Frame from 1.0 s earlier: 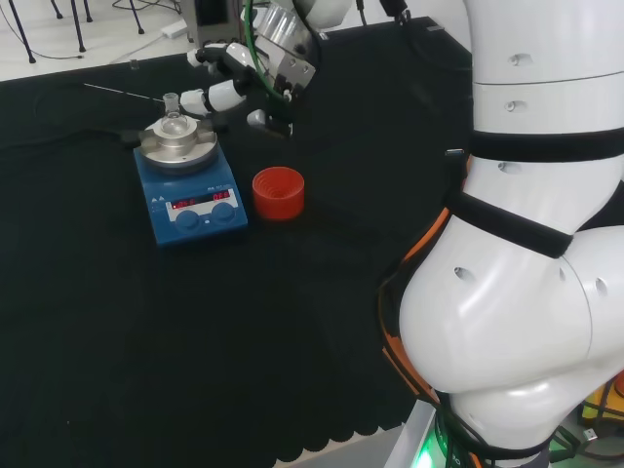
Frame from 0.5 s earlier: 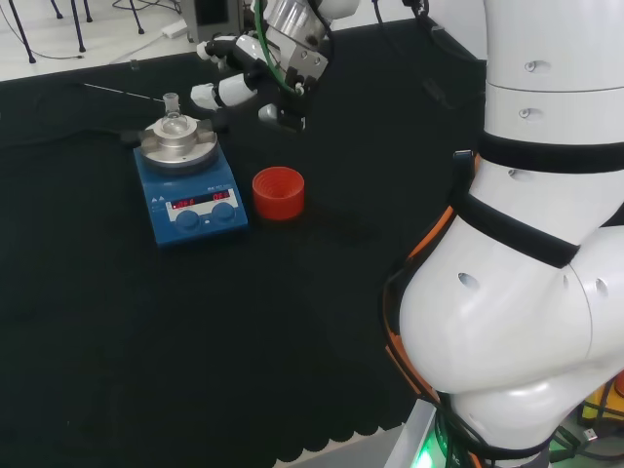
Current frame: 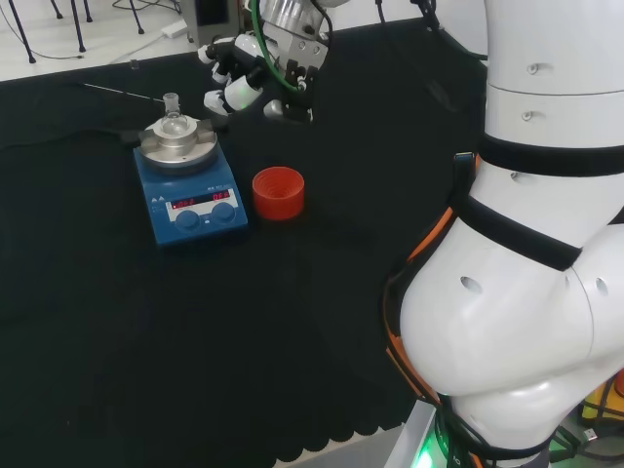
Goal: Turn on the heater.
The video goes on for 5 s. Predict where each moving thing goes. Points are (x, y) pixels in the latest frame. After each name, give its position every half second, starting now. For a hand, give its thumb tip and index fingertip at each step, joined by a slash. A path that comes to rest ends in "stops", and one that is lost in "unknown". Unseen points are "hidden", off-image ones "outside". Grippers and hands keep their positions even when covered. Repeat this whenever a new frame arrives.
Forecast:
robot hand: (208, 100)/(204, 57) (213, 114)/(196, 73) (219, 127)/(187, 90) (220, 139)/(181, 110) (215, 150)/(176, 135) (212, 161)/(173, 156) (214, 169)/(177, 166) (217, 178)/(180, 175) (220, 186)/(185, 184) (225, 193)/(190, 192) (227, 201)/(191, 201)

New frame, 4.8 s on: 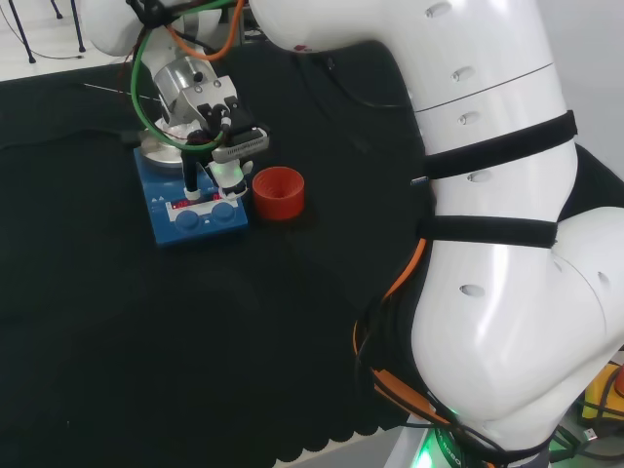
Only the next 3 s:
robot hand: (228, 197)/(193, 197) (225, 207)/(189, 207) (225, 207)/(188, 207) (225, 208)/(189, 208) (226, 210)/(191, 210) (225, 206)/(190, 206) (219, 182)/(182, 179)

